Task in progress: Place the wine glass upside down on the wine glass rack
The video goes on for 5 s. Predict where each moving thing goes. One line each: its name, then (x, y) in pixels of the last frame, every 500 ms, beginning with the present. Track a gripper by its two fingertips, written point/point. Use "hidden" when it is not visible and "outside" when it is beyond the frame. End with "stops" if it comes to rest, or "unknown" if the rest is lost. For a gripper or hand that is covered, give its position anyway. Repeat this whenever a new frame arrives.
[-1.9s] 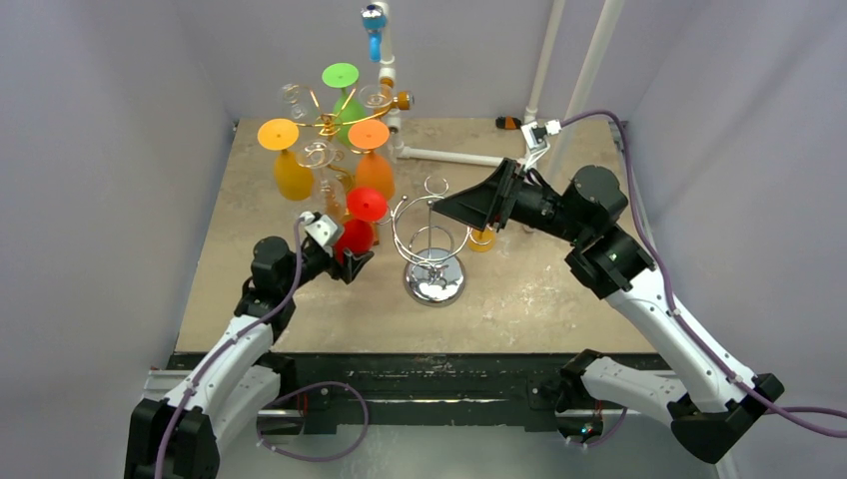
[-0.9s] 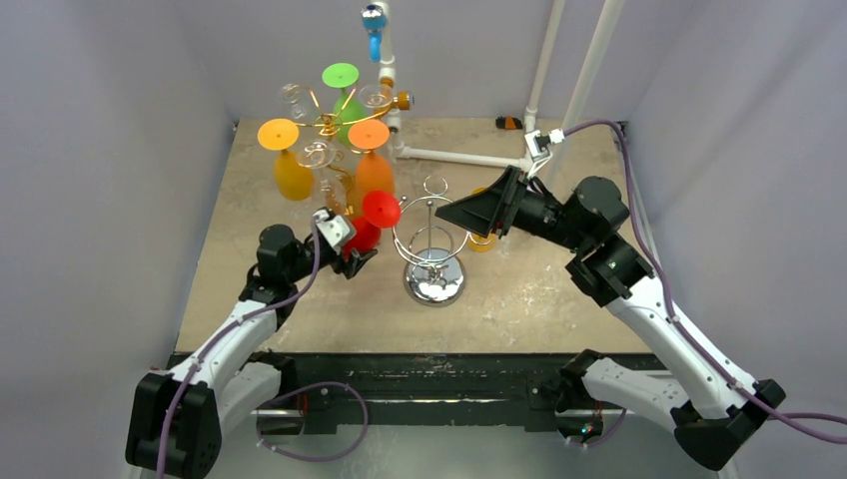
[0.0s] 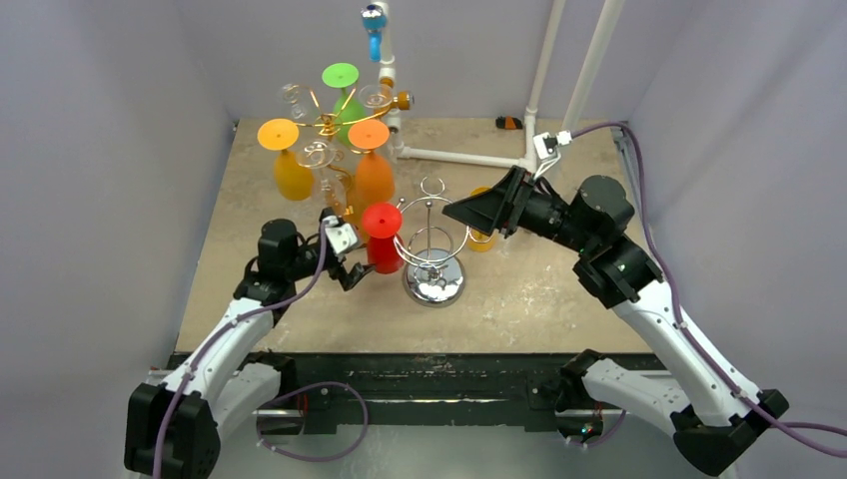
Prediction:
yellow wine glass: (483, 217) (483, 217) (483, 217) (488, 214) (501, 206) (520, 196) (526, 173) (495, 164) (472, 170) (438, 195) (423, 206)
robot's left gripper: (357, 228)/(376, 266) (346, 246)/(361, 288) (335, 230)/(351, 279) (335, 217)/(352, 267) (335, 214)/(353, 265) (350, 193)/(368, 242) (393, 166)/(406, 209) (423, 160)/(438, 192) (429, 156)/(430, 158) (398, 143)/(400, 147) (389, 149)/(390, 153)
robot's right gripper: (447, 205)/(459, 204) (476, 192)/(499, 194) (489, 196)/(512, 199) (493, 199)/(512, 201) (506, 209)/(508, 210) (546, 188)/(548, 189) (578, 157)/(579, 157) (523, 146)/(524, 146) (509, 157)/(516, 155) (493, 215)/(519, 191) (462, 219)/(477, 189)

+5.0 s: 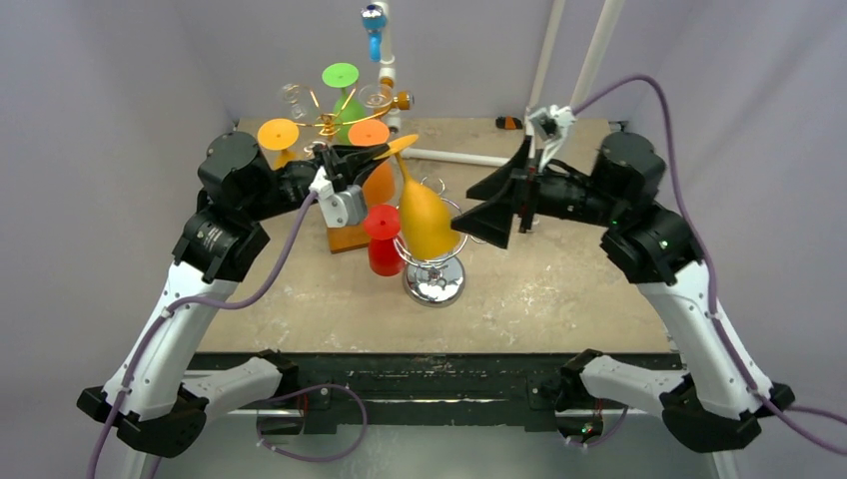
yellow wine glass: (422, 206) (417, 208) (412, 206) (485, 212) (515, 242) (505, 250) (500, 252) (495, 253) stops
robot's left gripper: (388, 148)/(389, 152) (387, 148)/(388, 152) (382, 149)/(383, 155) (362, 133)/(380, 196) (351, 157)/(375, 218) (352, 162)/(375, 222) stops
robot's right gripper: (452, 221)/(467, 191) (411, 231)/(428, 201) (406, 235)/(420, 214) (467, 233)/(492, 215) (497, 259)/(528, 251) (488, 265)/(517, 258) (481, 265)/(510, 259) (477, 265)/(505, 258) (470, 267)/(497, 259) (479, 262)/(505, 256) (472, 266)/(499, 259)

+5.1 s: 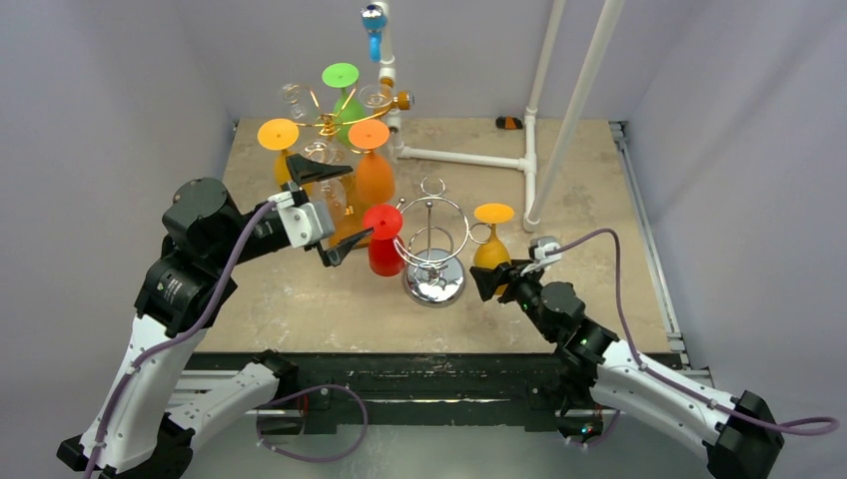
yellow wine glass: (492, 255) (492, 256) (489, 257) (483, 260) (477, 262) stops
robot's left gripper: (352, 168)/(374, 228) (354, 170)/(376, 229) (354, 171)/(376, 229) (355, 171)/(376, 230) (355, 171)/(376, 229) (355, 183)/(378, 235) (326, 192)/(362, 230) (307, 227)/(344, 257) (270, 227)/(307, 251) (259, 247)/(295, 257) (265, 247)/(299, 246)
robot's right gripper: (473, 268)/(500, 260) (473, 269)/(498, 261) (469, 268)/(494, 259) (465, 275)/(491, 264) (457, 276)/(490, 264) (467, 275)/(498, 265) (508, 253)/(540, 260) (533, 238)/(570, 255) (553, 231)/(580, 246) (568, 228)/(591, 244) (568, 214)/(601, 235)

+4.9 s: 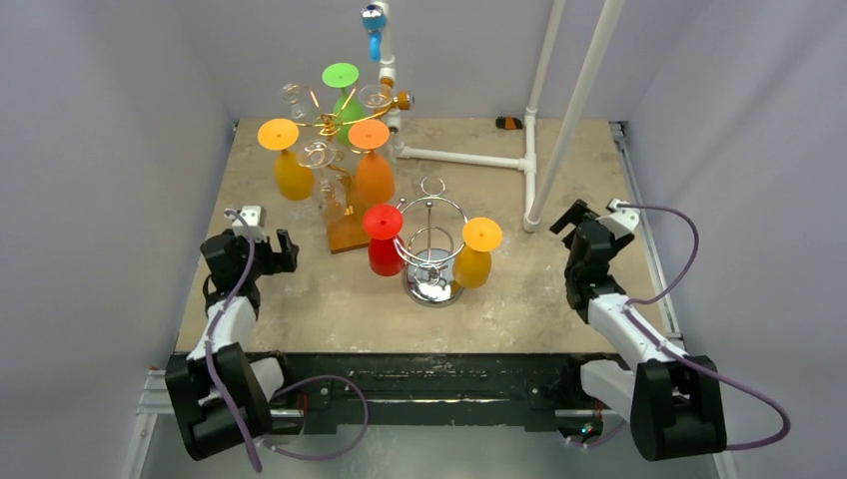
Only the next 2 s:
robot's left gripper: (262, 246)/(296, 247) (274, 245)/(307, 243) (286, 226)/(319, 228) (294, 230)/(330, 235) (292, 223)/(328, 228)
robot's right gripper: (568, 213)/(600, 234) (565, 211)/(598, 229) (562, 202)/(597, 218) (557, 212)/(593, 224) (556, 202)/(593, 214)

